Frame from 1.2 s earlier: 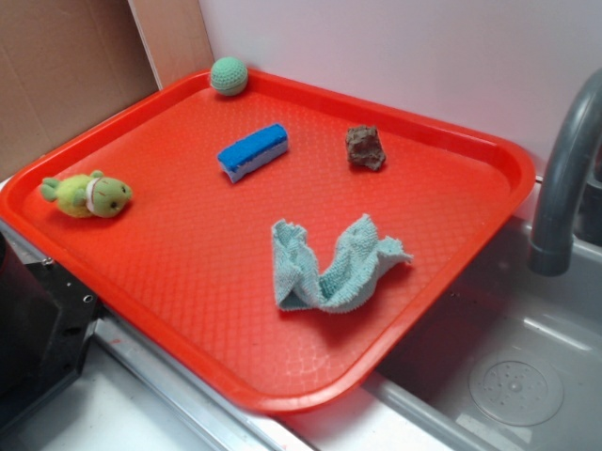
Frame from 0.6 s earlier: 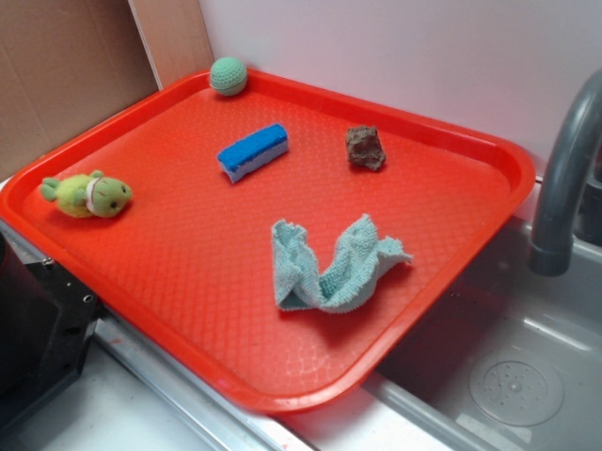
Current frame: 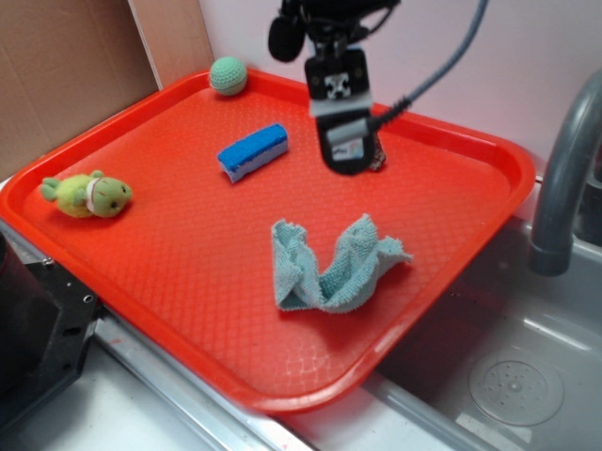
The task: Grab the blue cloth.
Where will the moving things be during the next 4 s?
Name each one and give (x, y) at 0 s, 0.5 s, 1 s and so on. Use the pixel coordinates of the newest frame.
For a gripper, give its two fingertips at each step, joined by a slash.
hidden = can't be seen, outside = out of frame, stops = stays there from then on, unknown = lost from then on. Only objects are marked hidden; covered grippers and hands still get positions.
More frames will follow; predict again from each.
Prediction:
light blue cloth: (336, 269) (336, 269) (336, 269) (336, 270) (298, 225) (252, 170) (174, 124) (72, 104) (64, 122)
black robot gripper: (350, 172)/(355, 130) (333, 224)/(363, 174) (317, 266)/(356, 220) (302, 309)/(349, 265) (274, 272)/(310, 237) (243, 215)/(263, 191) (185, 163)/(188, 148) (109, 128)/(93, 119) (110, 127)/(94, 121)

